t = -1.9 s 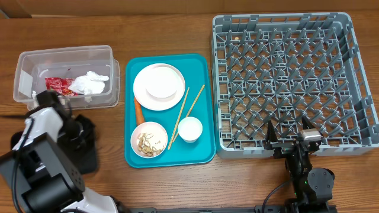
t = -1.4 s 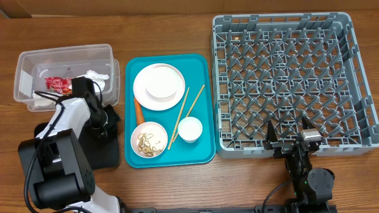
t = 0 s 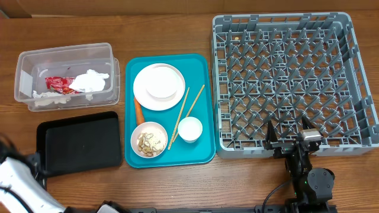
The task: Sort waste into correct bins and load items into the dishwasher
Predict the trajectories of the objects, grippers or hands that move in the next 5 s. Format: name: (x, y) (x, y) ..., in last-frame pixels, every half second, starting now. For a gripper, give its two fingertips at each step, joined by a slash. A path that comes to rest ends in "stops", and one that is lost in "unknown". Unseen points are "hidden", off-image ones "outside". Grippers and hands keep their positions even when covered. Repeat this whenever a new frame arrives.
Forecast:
robot's left gripper: (40, 181)/(40, 181) (52, 195)/(52, 194) (62, 186)/(62, 186) (58, 177)/(58, 177) (58, 172)/(58, 172) (45, 155)/(45, 155) (86, 84)/(86, 84) (98, 82)/(98, 82) (108, 89)/(108, 89) (110, 89)/(110, 89) (99, 85)/(99, 85)

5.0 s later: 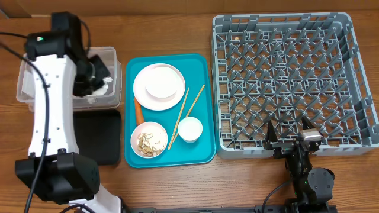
robot's left gripper: (99, 85)/(99, 85) (149, 105)/(151, 105) (154, 117)/(162, 115) (155, 128)/(163, 126) (159, 129)/(166, 127) (164, 130)/(171, 128) stops

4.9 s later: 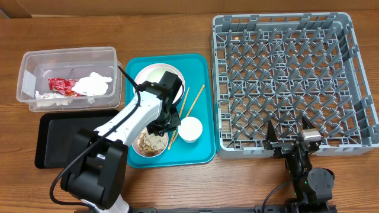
pink bowl: (150, 139) (150, 139) (149, 136) (149, 134) (149, 134) (147, 132) (145, 128) (134, 123) (105, 123) (90, 124) (79, 126)
rice and peanut scraps: (152, 143) (152, 143) (151, 139) (150, 138) (150, 138) (149, 136) (147, 132) (136, 128) (106, 127) (91, 128) (79, 130)
robot's left gripper: (162, 132)/(168, 130) (162, 132)/(168, 130) (165, 131)/(165, 131) (163, 132)/(166, 131) (163, 132)/(166, 131) (164, 132)/(164, 132) (162, 128)/(163, 128) (157, 120)/(157, 120) (126, 112)/(127, 112) (87, 117)/(87, 117) (79, 113)/(79, 113)

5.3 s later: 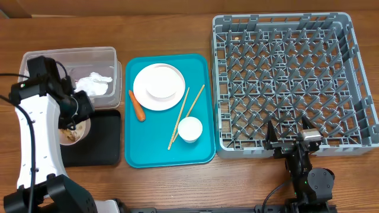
pink bowl: (72, 127) (74, 129) (75, 128) (78, 123) (79, 119) (80, 119) (81, 123) (81, 123) (102, 121) (125, 120) (144, 122)
rice and peanut scraps: (72, 131) (73, 137) (76, 142) (81, 146) (84, 148) (84, 147) (83, 147) (81, 146) stops
robot's left gripper: (87, 117)/(87, 117) (83, 119)/(83, 119) (70, 121)/(70, 120) (79, 121)/(79, 121) (80, 118)/(80, 118) (79, 118)/(79, 118) (82, 121)/(82, 121) (82, 118)/(82, 118) (107, 111)/(107, 111) (142, 116)/(142, 116) (164, 120)/(164, 120)

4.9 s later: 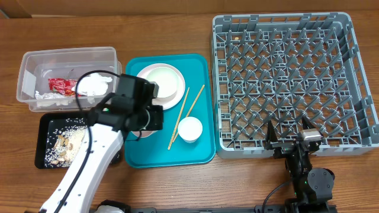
pink bowl: (142, 121) (149, 126) (155, 130) stops
robot's left gripper: (160, 119)/(160, 119) (168, 127)/(168, 127) (169, 130)/(170, 130) (167, 130)/(167, 130) (168, 130)/(174, 130) (152, 102)/(160, 101) (135, 106)/(146, 103) (133, 109)/(147, 106) (131, 108)/(140, 105) (131, 111)/(140, 107) (131, 114)/(141, 109)

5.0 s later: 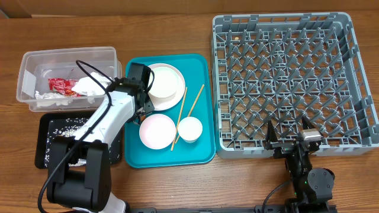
orange carrot: (137, 106) hidden hidden hidden hidden hidden hidden hidden hidden hidden (94, 122)
robot's left gripper: (131, 114)/(141, 109) (133, 114)/(141, 110) (132, 117)/(142, 112) (131, 119)/(141, 115) (132, 119)/(139, 117) (130, 111)/(136, 109) (126, 105)/(133, 102) (93, 116)/(99, 110) (88, 136)/(92, 129) (92, 137)/(94, 130) (92, 136)/(95, 123)

